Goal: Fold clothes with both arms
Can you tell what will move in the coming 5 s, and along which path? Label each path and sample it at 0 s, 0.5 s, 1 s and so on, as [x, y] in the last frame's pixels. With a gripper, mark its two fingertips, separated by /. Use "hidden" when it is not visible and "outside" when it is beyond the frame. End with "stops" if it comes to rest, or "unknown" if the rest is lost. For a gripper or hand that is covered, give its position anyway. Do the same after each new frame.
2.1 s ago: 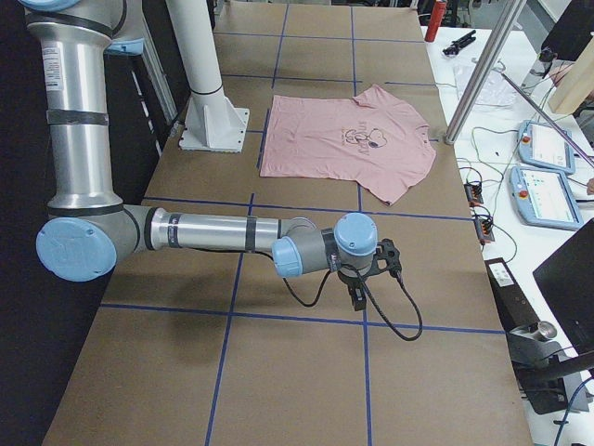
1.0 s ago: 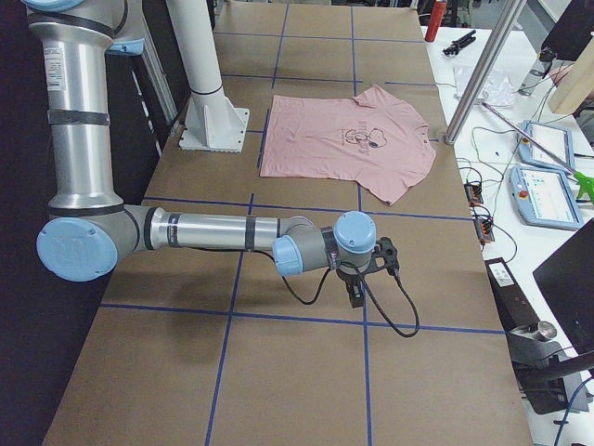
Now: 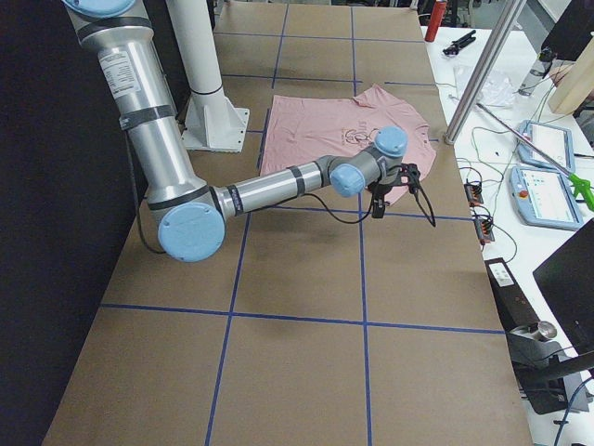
robot's left gripper: outside outside outside outside outside outside outside outside outside outside/[341, 3] [358, 43]/[358, 49]
robot's right gripper: [374, 191]/[376, 214] [395, 174]/[392, 193] [396, 189]/[392, 206] [395, 195]/[392, 207] [392, 197]/[389, 207] [390, 201]/[389, 206] [393, 190]/[393, 190] [390, 169]/[389, 170] [391, 166]/[391, 167] [392, 154]/[391, 165] [378, 144]/[376, 163]

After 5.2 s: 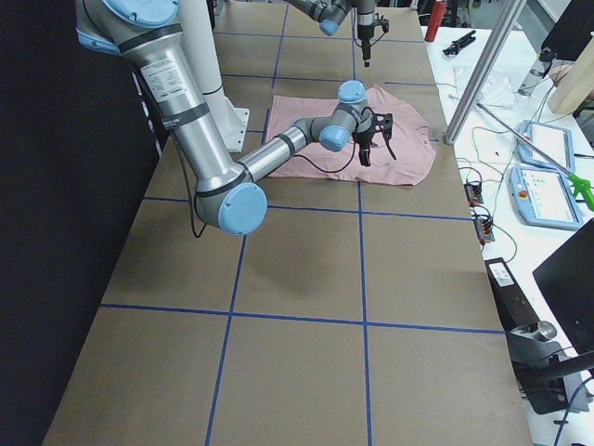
robot's left gripper: [364, 61]/[365, 68] [371, 76]/[373, 84] [372, 83]/[374, 88] [373, 85]/[373, 89] [375, 88]/[375, 89] [374, 90]/[374, 90] [381, 106]/[381, 106] [386, 109]/[386, 109] [381, 106]/[384, 110] [360, 88]/[364, 91] [353, 83]/[356, 85]
robot's right gripper: [370, 145]/[369, 165] [365, 147]/[363, 167] [365, 146]/[363, 166] [365, 146]/[363, 166] [365, 145]/[363, 165] [365, 144]/[364, 165] [365, 145]/[364, 165] [365, 145]/[364, 165] [363, 141]/[361, 162] [326, 129]/[317, 147] [285, 145]/[273, 158]

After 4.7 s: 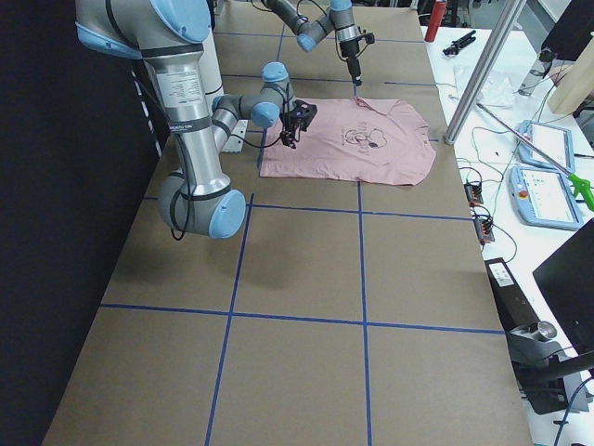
robot's left gripper: [355, 85]/[358, 87] [352, 83]/[356, 85] [351, 83]/[355, 85] [351, 83]/[355, 85] [352, 83]/[356, 85] [351, 83]/[355, 85] [351, 83]/[355, 85] [326, 82]/[331, 84] [282, 93]/[289, 98] [270, 96]/[276, 102] [273, 96]/[276, 100]
robot's right gripper: [305, 132]/[294, 149] [280, 153]/[268, 165] [270, 162]/[258, 173] [268, 166]/[257, 176] [267, 168]/[257, 177] [267, 170]/[257, 178] [266, 173]/[265, 173] [267, 164]/[267, 165] stops

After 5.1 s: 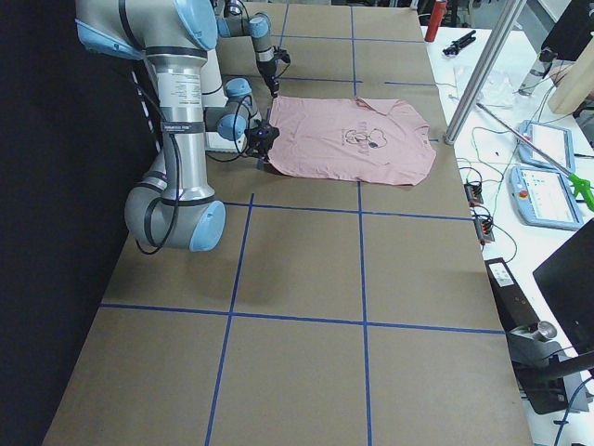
pink T-shirt: [350, 140] [343, 139] [335, 138] [332, 137] [344, 138] [356, 139] [366, 140] stops
robot's left gripper: [273, 97]/[276, 99] [275, 96]/[275, 96] [266, 91]/[266, 91] [262, 75]/[262, 75] [314, 72]/[314, 72] [347, 62]/[348, 63] [368, 64]/[369, 64] [382, 84]/[382, 84] [385, 88]/[387, 90] [378, 80]/[380, 82] [376, 78]/[378, 80]
robot's right gripper: [267, 161]/[267, 161] [267, 161]/[267, 161] [256, 159]/[256, 160] [260, 147]/[260, 148] [315, 136]/[314, 136] [356, 141]/[356, 141] [388, 144]/[388, 144] [403, 159]/[403, 159] [409, 160]/[405, 166] [384, 151]/[375, 167] [349, 164]/[339, 179]

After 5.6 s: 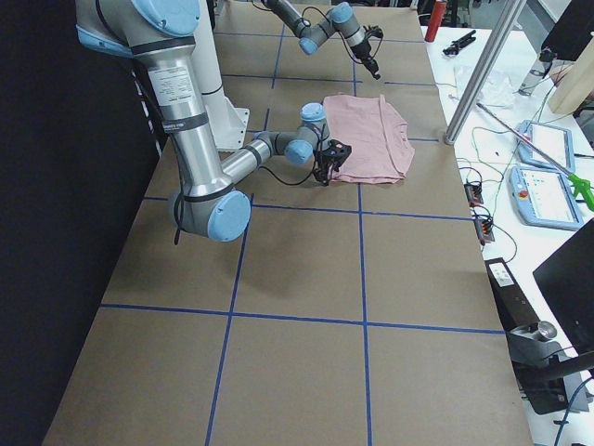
pink T-shirt: [368, 139] [364, 141] [361, 142] [343, 147] [311, 154] [281, 162] [281, 162] [281, 162] [281, 162] [284, 160] [299, 154]
robot's left gripper: [375, 78]/[378, 80] [375, 78]/[378, 80] [374, 79]/[377, 81] [370, 81]/[373, 83] [354, 81]/[357, 82] [319, 88]/[326, 90] [297, 106]/[302, 111] [296, 108]/[300, 113] [298, 113]/[302, 117] [300, 114]/[300, 114] [308, 108]/[308, 108]
robot's right gripper: [336, 172]/[327, 184] [331, 174]/[326, 180] [327, 170]/[327, 170] [277, 163]/[276, 163] [222, 148]/[220, 151] [259, 134]/[246, 149] [296, 141]/[281, 158] [299, 142]/[283, 159] stops

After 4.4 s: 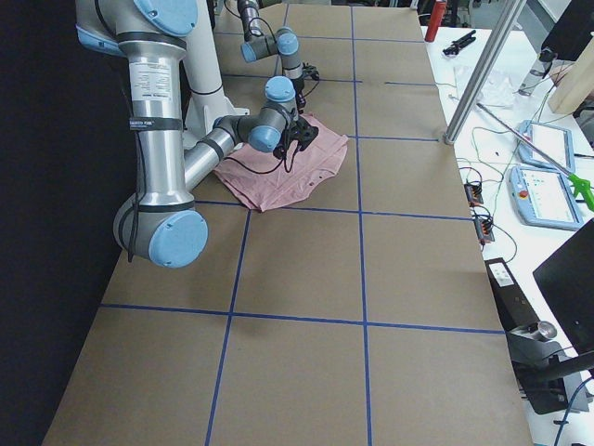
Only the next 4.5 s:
pink T-shirt: [281, 162] [296, 155] [310, 148] [322, 143] [331, 139] [340, 135] stops
robot's left gripper: [300, 114]/[301, 115] [304, 110]/[304, 110] [338, 101]/[338, 101] [384, 101]/[384, 101] [392, 95]/[395, 97] [368, 79]/[370, 81] [364, 74]/[366, 76] stops
robot's right gripper: [300, 141]/[285, 159] [301, 141]/[286, 158] [303, 138]/[288, 156] [306, 135]/[291, 153] [310, 128]/[296, 146] [314, 125]/[299, 141] [306, 134]/[293, 147] [300, 144]/[288, 155] [298, 148]/[289, 157] [295, 151]/[292, 154]

